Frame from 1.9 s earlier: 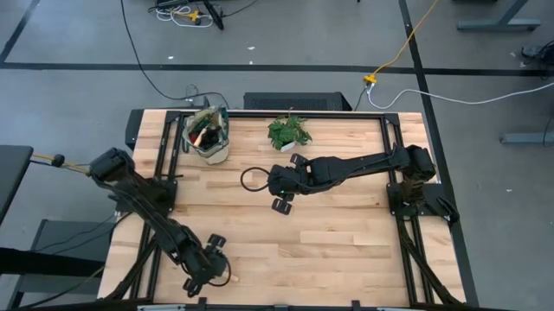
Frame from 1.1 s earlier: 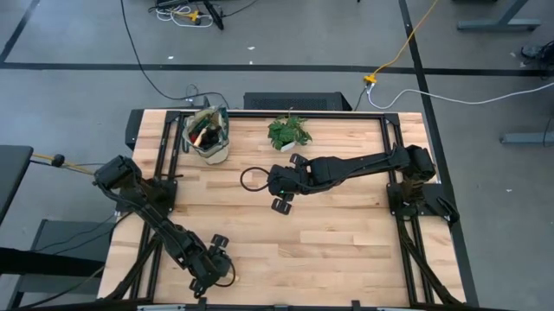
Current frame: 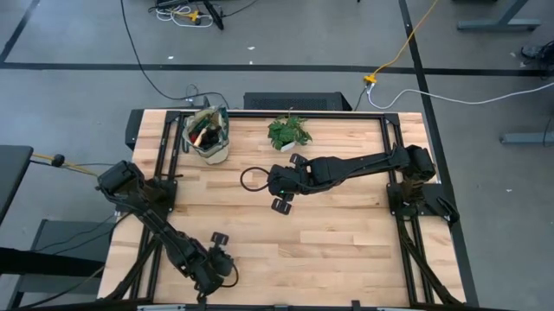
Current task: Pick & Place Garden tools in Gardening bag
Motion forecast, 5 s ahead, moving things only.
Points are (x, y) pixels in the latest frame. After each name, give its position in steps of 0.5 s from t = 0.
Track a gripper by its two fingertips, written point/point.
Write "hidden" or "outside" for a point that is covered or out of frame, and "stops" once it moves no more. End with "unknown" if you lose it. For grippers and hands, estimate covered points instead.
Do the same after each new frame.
wooden-handled garden tool: (220, 267) (212, 236) (197, 207) (188, 174) (177, 151) (171, 130) (169, 121) (179, 122) (189, 118) (194, 112) (201, 111)
robot's left gripper: (225, 263)/(224, 267) (218, 235)/(218, 240) (208, 204)/(208, 209) (195, 165)/(197, 169) (184, 141)/(186, 145) (174, 123)/(177, 125) (168, 117)/(172, 119) (177, 121)/(181, 122) (188, 109)/(192, 111) (193, 104)/(196, 106) (203, 105)/(206, 107)
robot's right gripper: (276, 188)/(279, 180) (276, 188)/(279, 180) (273, 192)/(276, 184) (271, 192)/(274, 184) (264, 191)/(267, 183) (261, 185)/(263, 177) (258, 182)/(260, 173) (256, 177)/(258, 169) stops

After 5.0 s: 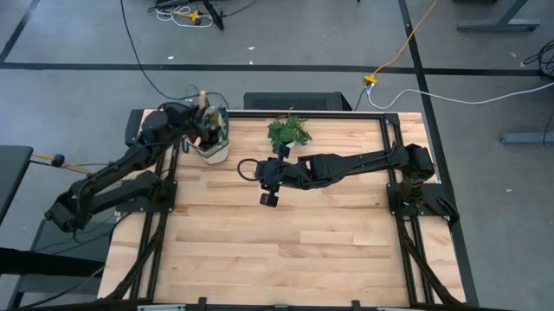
wooden-handled garden tool: (201, 111) (205, 115) (207, 118) (211, 120) (216, 120) (216, 121) (212, 122) (211, 124) stops
robot's left gripper: (203, 105)/(206, 107) (208, 110)/(210, 112) (208, 116)/(211, 118) (211, 118)/(214, 120) (219, 118)/(222, 120) (218, 118)/(221, 120) (212, 120)/(215, 123) (212, 121)/(215, 123) (210, 120)/(216, 124) (211, 121)/(216, 126) (209, 139)/(209, 147)

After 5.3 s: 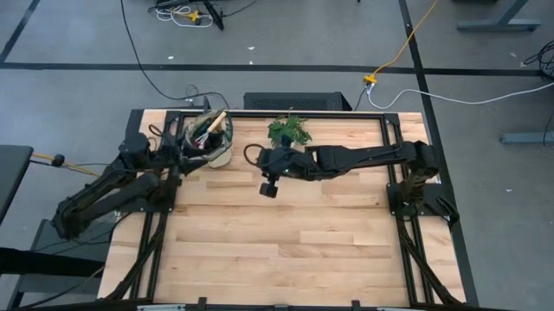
robot's left gripper: (209, 152)/(208, 160) (212, 164)/(212, 173) (217, 173)/(216, 183) (217, 173)/(216, 183) (217, 170)/(217, 181) (217, 171)/(217, 182) (217, 171)/(217, 182) (217, 171)/(217, 182) (217, 171)/(217, 182) (217, 171)/(217, 182) (210, 166)/(209, 177)
robot's right gripper: (255, 165)/(256, 161) (258, 162)/(259, 158) (285, 164)/(286, 161) (309, 168)/(310, 165) (318, 171)/(319, 168) (318, 171)/(319, 168) (318, 171)/(319, 168) (318, 171)/(319, 168) (318, 171)/(319, 168) (319, 171)/(319, 168) (335, 171)/(336, 168)

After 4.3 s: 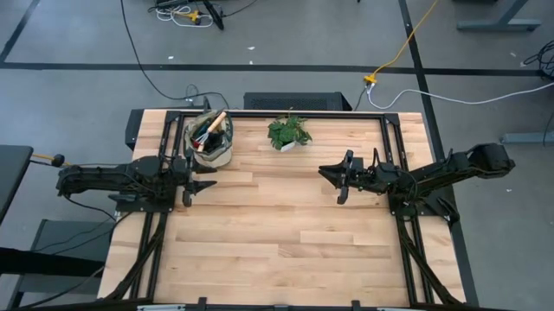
robot's left gripper: (217, 171)/(217, 182) (214, 169)/(214, 180) (213, 167)/(212, 178) (218, 173)/(217, 183) (218, 173)/(217, 183) (218, 168)/(218, 179) (216, 157)/(218, 167) (216, 157)/(218, 167) (216, 160)/(218, 170) (218, 173)/(218, 184) (218, 173)/(217, 184)
robot's right gripper: (318, 171)/(319, 168) (330, 169)/(331, 165) (341, 169)/(341, 166) (370, 155)/(370, 152) (377, 151)/(376, 148) (358, 152)/(359, 150) (348, 171)/(349, 167) stops

